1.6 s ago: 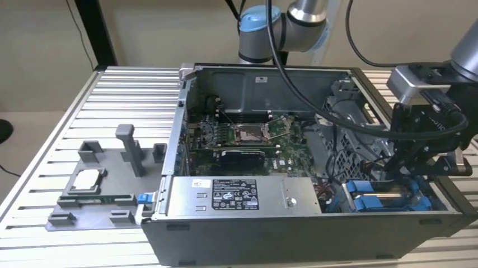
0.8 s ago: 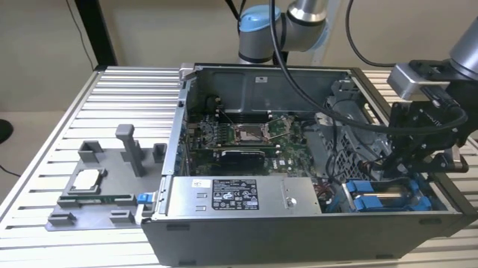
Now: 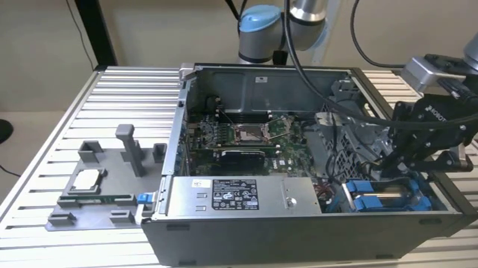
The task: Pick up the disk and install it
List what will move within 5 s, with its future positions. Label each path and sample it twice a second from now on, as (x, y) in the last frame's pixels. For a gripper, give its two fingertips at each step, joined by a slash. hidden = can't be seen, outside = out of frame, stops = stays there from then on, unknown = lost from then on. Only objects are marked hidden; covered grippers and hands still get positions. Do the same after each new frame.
gripper: (388, 169)/(388, 169) (392, 169)/(392, 169) (393, 169)/(393, 169) (394, 169)/(394, 169) (395, 169)/(395, 169) (395, 169)/(395, 169) (396, 170)/(396, 170) (397, 172)/(397, 172) stops

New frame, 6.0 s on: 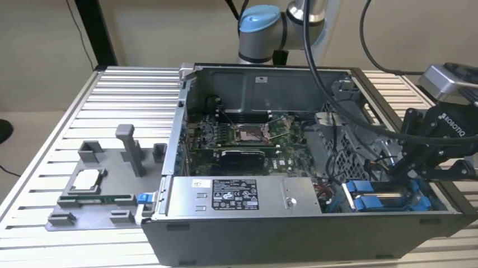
gripper: (397, 176)/(397, 176) (396, 177)/(396, 177) (396, 177)/(396, 177) (395, 178)/(395, 178) (394, 179)/(394, 179) (393, 181)/(393, 181) (393, 181)/(393, 181) (393, 181)/(393, 181) (389, 150)/(419, 195) (394, 143)/(425, 188) (395, 143)/(426, 188)

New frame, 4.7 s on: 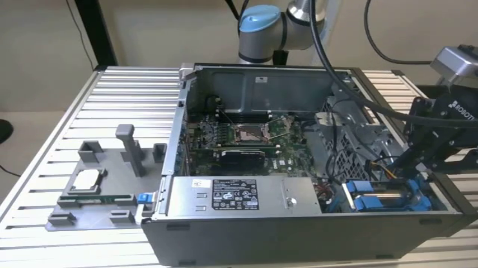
gripper: (394, 143)/(425, 188) (396, 143)/(427, 188) (401, 143)/(433, 188) (405, 145)/(438, 191) (411, 148)/(447, 196) (417, 151)/(456, 202) (417, 151)/(456, 202) (417, 151)/(456, 202) (418, 151)/(456, 202) (416, 145)/(451, 196) (423, 140)/(457, 192)

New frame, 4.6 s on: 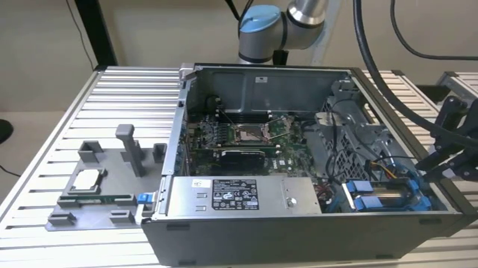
gripper: (417, 143)/(451, 195) (425, 139)/(458, 191) (430, 139)/(462, 191) (435, 141)/(466, 196) (435, 144)/(465, 200) (434, 145)/(461, 200) (431, 145)/(457, 200) (430, 145)/(456, 200) (433, 143)/(458, 199) (434, 144)/(461, 200) (435, 147)/(462, 203)

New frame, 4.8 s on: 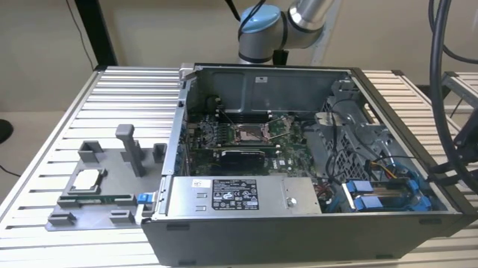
black data cable: (402, 160) (402, 160) (402, 160) (401, 160) (399, 160) (398, 160) (396, 160) (394, 160) (387, 160) (379, 160) (373, 159)
gripper: (435, 145)/(462, 201) (435, 148)/(462, 204) (434, 148)/(460, 204) (433, 148)/(459, 204) (432, 148)/(458, 204) (436, 178)/(436, 178) (435, 178)/(435, 178) (425, 178)/(425, 178) (413, 178)/(413, 178) (403, 179)/(403, 179) (398, 178)/(398, 178)

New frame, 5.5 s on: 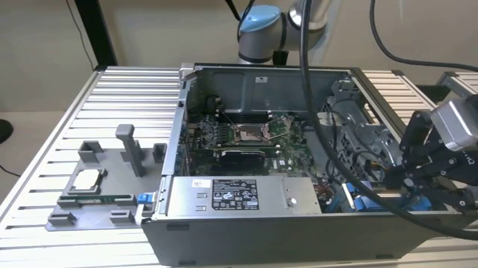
gripper: (392, 176)/(392, 176) (396, 176)/(396, 176) (401, 184)/(401, 184) (396, 186)/(396, 186) (387, 181)/(387, 181) (384, 176)/(384, 176) (384, 175)/(384, 175) (385, 175)/(385, 175) (386, 175)/(386, 175) (390, 174)/(390, 174) (390, 175)/(390, 175)

